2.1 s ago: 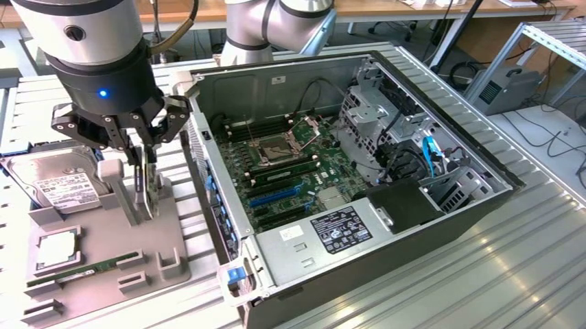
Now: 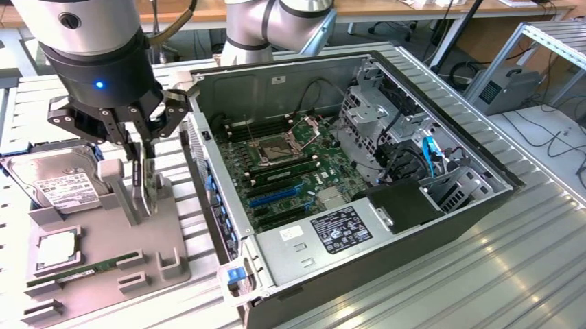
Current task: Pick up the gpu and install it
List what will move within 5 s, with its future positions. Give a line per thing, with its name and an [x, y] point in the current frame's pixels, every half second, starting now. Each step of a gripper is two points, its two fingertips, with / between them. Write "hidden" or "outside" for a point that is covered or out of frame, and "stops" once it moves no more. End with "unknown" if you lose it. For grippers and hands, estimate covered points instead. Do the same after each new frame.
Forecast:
graphics card: [143, 171] [141, 167] [140, 163] [138, 157] [136, 153] [135, 149] [134, 145] [133, 141] stops
gripper: [150, 153]/[136, 154] [149, 148]/[134, 150] [147, 143]/[133, 145] [145, 137]/[130, 139] [144, 132]/[128, 133] [143, 128]/[127, 130] [141, 123]/[125, 125] [140, 119]/[124, 121] stops

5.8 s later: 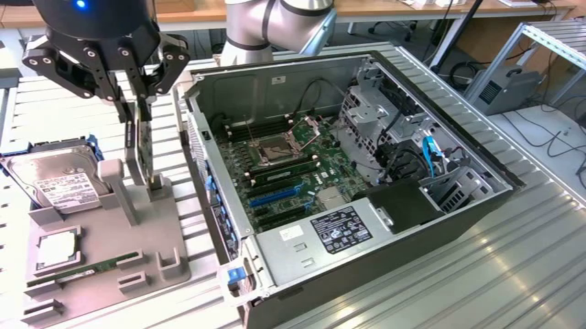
graphics card: [137, 137] [141, 137] [146, 136] [152, 135] [156, 134] [161, 133] [165, 132] [169, 131] [174, 130] [179, 129] [183, 127]
gripper: [145, 115]/[128, 116] [149, 114]/[133, 115] [153, 113]/[137, 115] [158, 112]/[142, 114] [163, 112]/[147, 113] [167, 111]/[151, 112] [171, 110]/[156, 112] [175, 110]/[160, 111] [180, 109]/[165, 110] [184, 108]/[169, 109] [189, 108]/[174, 109]

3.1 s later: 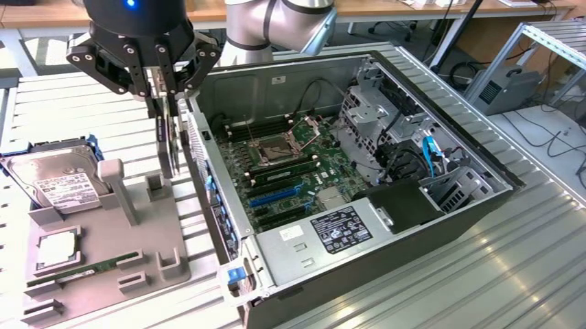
graphics card: [166, 132] [170, 131] [175, 129] [179, 128] [184, 127] [189, 127] [193, 126] [198, 125] [202, 124] [206, 123] [212, 122]
gripper: [172, 110]/[157, 111] [176, 110]/[161, 111] [181, 109]/[166, 110] [185, 108]/[170, 109] [189, 107]/[175, 109] [195, 106]/[180, 108] [200, 106]/[185, 107] [204, 105]/[190, 106] [209, 104]/[195, 105] [213, 104]/[199, 105] [217, 103]/[203, 104]

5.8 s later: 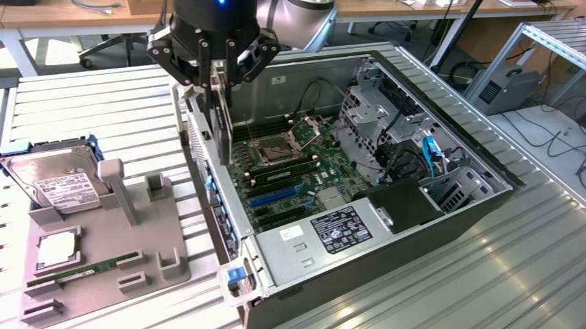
graphics card: [220, 120] [224, 119] [228, 118] [232, 118] [235, 117] [239, 117] [243, 116] [247, 116] [250, 115] [255, 114] [258, 114]
gripper: [225, 102]/[211, 103] [228, 101]/[215, 102] [232, 100]/[218, 102] [235, 100]/[222, 101] [238, 99]/[225, 100] [241, 99]/[228, 100] [245, 98]/[232, 99] [249, 98]/[236, 99] [253, 97]/[240, 98] [256, 97]/[243, 97] [259, 96]/[247, 97]

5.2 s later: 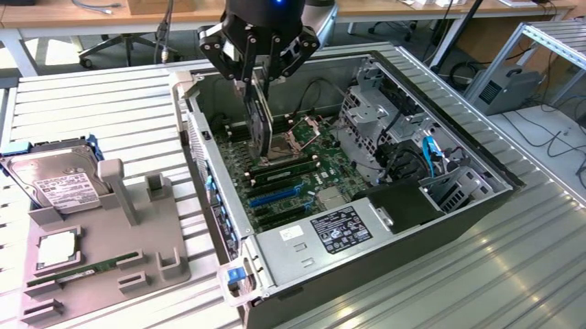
graphics card: [259, 113] [262, 113] [267, 112] [272, 111] [277, 111] [281, 111] [284, 111] [288, 111] stops
gripper: [260, 96]/[248, 97] [263, 95]/[251, 96] [268, 95]/[256, 96] [273, 94]/[260, 95] [277, 94]/[265, 95] [282, 94]/[270, 95] [286, 94]/[274, 95] [289, 94]/[277, 95] stops

